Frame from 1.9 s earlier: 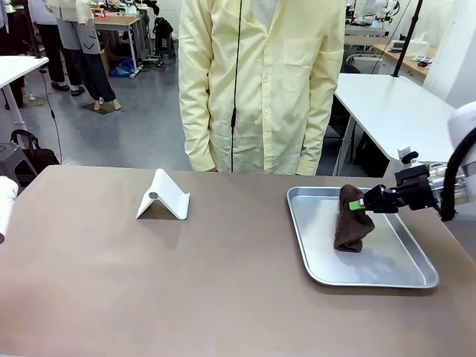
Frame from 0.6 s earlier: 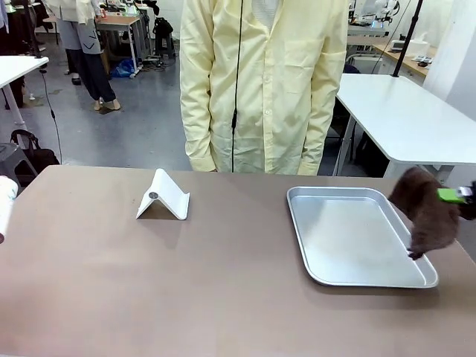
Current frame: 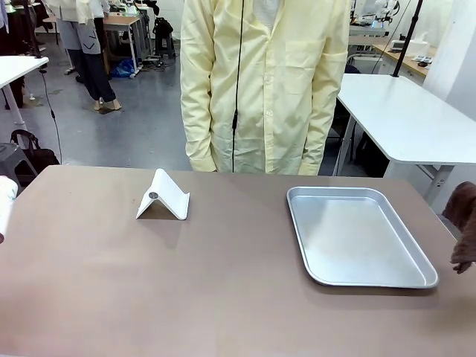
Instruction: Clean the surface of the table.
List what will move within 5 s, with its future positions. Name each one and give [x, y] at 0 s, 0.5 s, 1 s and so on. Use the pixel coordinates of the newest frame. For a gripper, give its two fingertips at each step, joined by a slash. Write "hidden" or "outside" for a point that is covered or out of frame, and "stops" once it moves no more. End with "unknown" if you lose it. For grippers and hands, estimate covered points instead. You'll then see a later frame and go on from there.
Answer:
brown cloth: [468, 225] [460, 225] [459, 225] [459, 225] [420, 199] [305, 161] [264, 196] [265, 210] [266, 223] stops
pink lint roller with black handle: [2, 207] [2, 207] [2, 207] [2, 207] [10, 201] [103, 138] [157, 163] [160, 173] [163, 184] [165, 186] [167, 186]
robot's left gripper: outside outside outside outside outside [79, 120]/[77, 130] [153, 152]/[147, 158] [157, 165]/[151, 170] [152, 164]/[146, 168] [155, 168]/[149, 171] [157, 168]/[151, 171]
robot's right gripper: outside [472, 213]/[475, 210] [472, 213]/[475, 210] [472, 213]/[475, 210] [419, 183]/[421, 181] [303, 149]/[302, 147] [253, 200]/[251, 198] [258, 213]/[256, 211] [268, 210]/[266, 209] stops

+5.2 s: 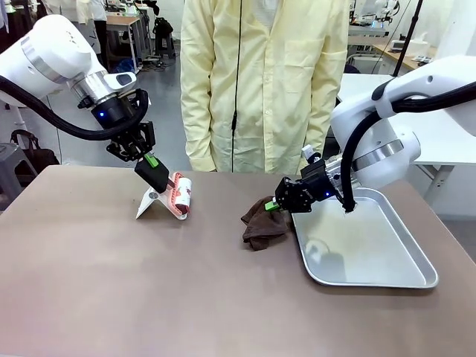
robot's left gripper: [157, 168]/[151, 171] [157, 167]/[150, 171] [164, 168]/[158, 171] [163, 168]/[156, 170] [170, 163]/[148, 173] [170, 163]/[149, 171] [166, 152]/[138, 164] [146, 142]/[118, 158] [95, 147]/[78, 169] [40, 136]/[51, 171] [44, 126]/[60, 161]
robot's right gripper: [268, 211]/[266, 209] [267, 211]/[266, 210] [268, 220]/[266, 218] [268, 218]/[266, 216] [269, 221]/[264, 214] [270, 222]/[261, 210] [274, 221]/[261, 201] [291, 213]/[274, 195] [306, 199]/[294, 176] [365, 201]/[369, 164] [381, 200]/[387, 163]

